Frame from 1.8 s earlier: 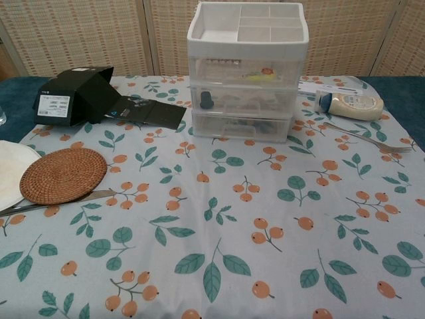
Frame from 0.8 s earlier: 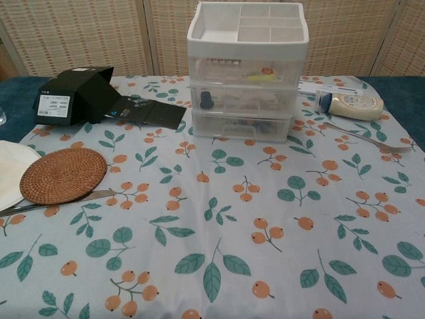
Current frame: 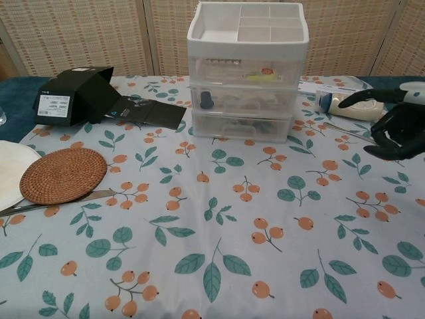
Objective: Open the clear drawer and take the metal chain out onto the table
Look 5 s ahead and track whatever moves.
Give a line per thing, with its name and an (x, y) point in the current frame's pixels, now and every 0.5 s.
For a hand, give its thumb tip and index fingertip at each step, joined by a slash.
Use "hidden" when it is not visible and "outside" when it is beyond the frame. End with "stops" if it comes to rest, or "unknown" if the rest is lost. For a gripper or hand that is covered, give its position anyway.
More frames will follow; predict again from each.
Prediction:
metal chain: (223, 62) (223, 62) (223, 62) (223, 62) (223, 62) (223, 62) (222, 61) (220, 62) (218, 65) (216, 69) (212, 74)
clear plastic drawer: (246, 70) (246, 70) (246, 70) (246, 70) (246, 70) (245, 70) (244, 70) (241, 72) (240, 75) (239, 79) (239, 84)
black and silver robot hand: (365, 148)/(340, 106) (304, 120)/(289, 91) (252, 100)/(245, 80) (238, 97)/(231, 81) (233, 95)/(227, 81) (235, 95)/(230, 81) (229, 94)/(223, 81) (228, 97)/(219, 85) (229, 104)/(217, 90) (231, 111)/(218, 96) (239, 124)/(226, 104)

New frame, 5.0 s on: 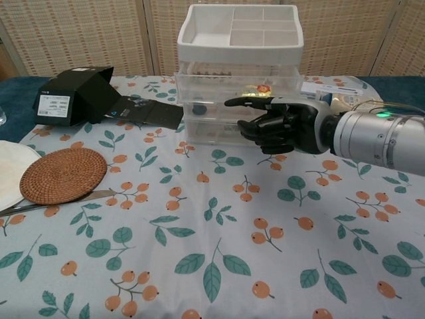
metal chain: (212, 74) (210, 82) (210, 82) (207, 84) (195, 94) (195, 105) (198, 107) stops
clear plastic drawer: (239, 84) (239, 84) (239, 84) (238, 87) (236, 94) (235, 100) (235, 101) (235, 104) stops
black and silver robot hand: (239, 124)/(226, 104) (257, 128)/(236, 101) (271, 105)/(249, 79) (276, 95)/(252, 77) (270, 105)/(244, 98) (274, 115)/(244, 108) (280, 114)/(248, 95) (278, 73)/(242, 43) (249, 61)/(224, 50) (229, 78)/(203, 70) (221, 96)/(191, 87)

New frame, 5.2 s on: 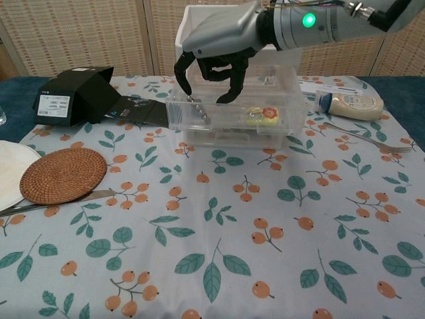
metal chain: (199, 110) (200, 110) (201, 111) (203, 110) (203, 110) (203, 109) (205, 109) (204, 110) (206, 110) (207, 107) (212, 89)
black and silver robot hand: (218, 101)/(189, 93) (217, 107)/(190, 100) (220, 108)/(194, 102) (224, 102)/(200, 101) (221, 106)/(191, 101) (220, 110)/(191, 102) (219, 111)/(198, 104) (219, 111)/(204, 106) (218, 112)/(209, 106) (217, 108)/(210, 104) (222, 92)/(214, 87)

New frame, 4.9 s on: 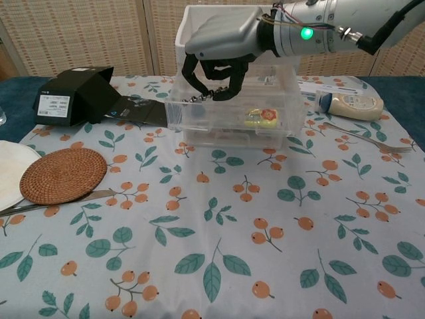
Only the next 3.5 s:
metal chain: (205, 96) (241, 63) (289, 69) (321, 128) (302, 169) (283, 196) (280, 202) (280, 201)
black and silver robot hand: (214, 98)/(207, 94) (251, 67)/(243, 60) (299, 74)/(291, 66) (330, 133)/(323, 126) (310, 174)/(305, 167) (293, 190)/(274, 173) (331, 170)/(296, 144) outside

